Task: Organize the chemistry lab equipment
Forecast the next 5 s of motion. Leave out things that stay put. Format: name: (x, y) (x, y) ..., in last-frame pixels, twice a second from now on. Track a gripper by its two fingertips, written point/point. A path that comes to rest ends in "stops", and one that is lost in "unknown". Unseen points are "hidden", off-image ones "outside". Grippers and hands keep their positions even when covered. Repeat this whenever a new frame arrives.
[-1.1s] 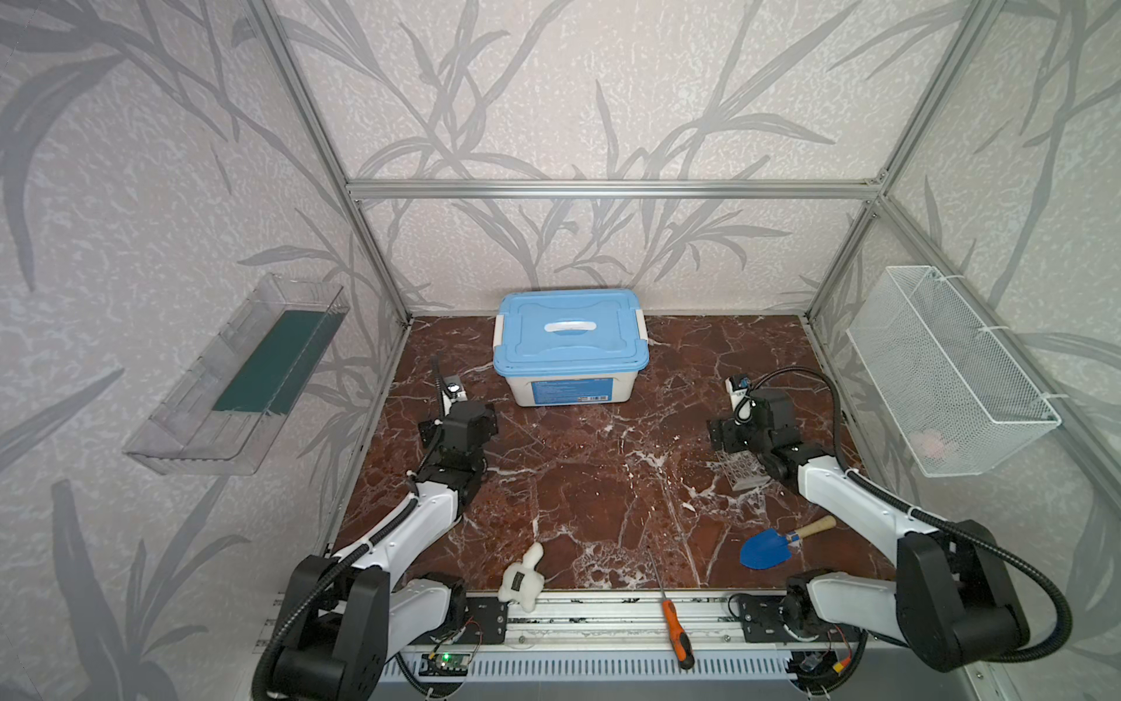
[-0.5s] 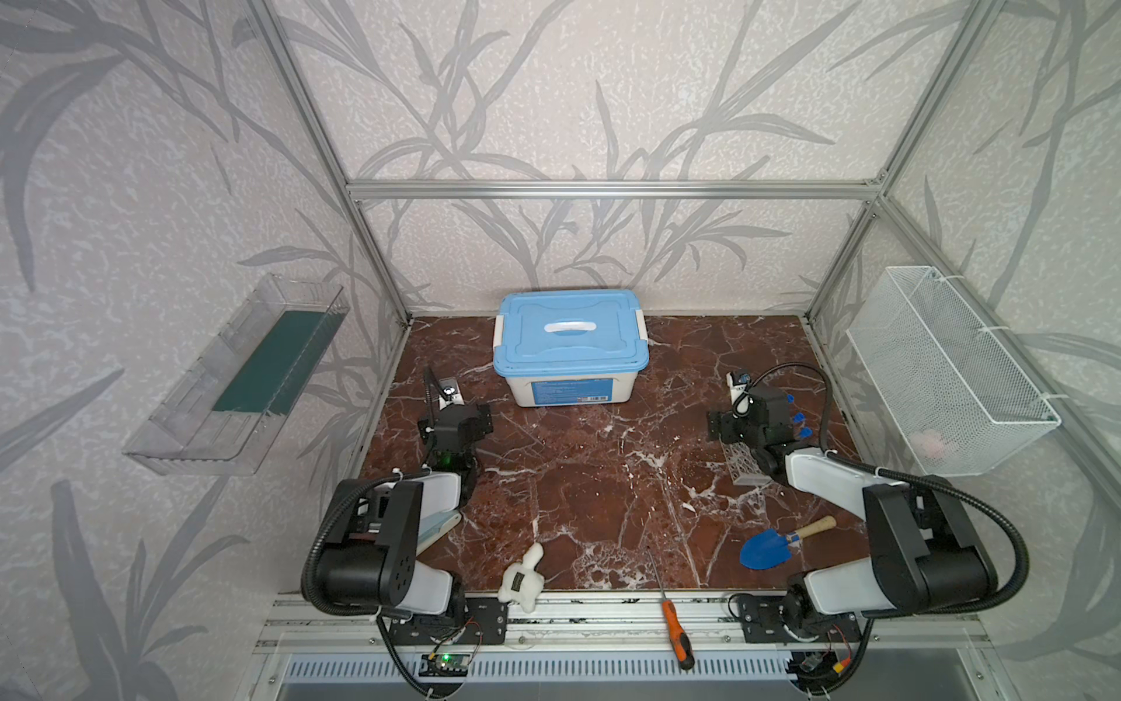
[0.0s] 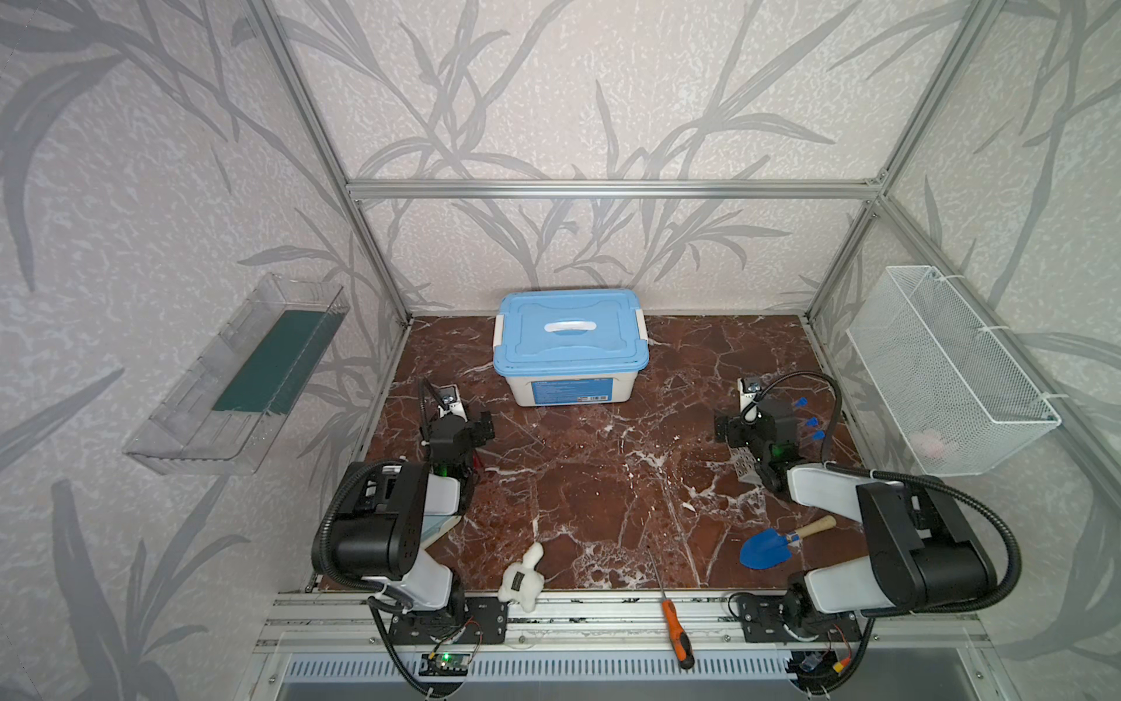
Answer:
clear test tube rack with blue-capped tubes: (760, 452) (760, 452) (757, 452) (748, 451) (743, 450) (743, 450) (743, 450) (737, 451) (729, 453) (718, 456) (711, 457)
robot's right gripper: (718, 412)/(761, 407) (716, 410)/(757, 404) (710, 408)/(749, 399) (711, 389)/(751, 377) (771, 366)/(809, 370) (780, 386)/(805, 392) (773, 389)/(798, 394) (760, 393)/(787, 396) (749, 403)/(775, 406) (723, 414)/(762, 412) (721, 411)/(764, 409)

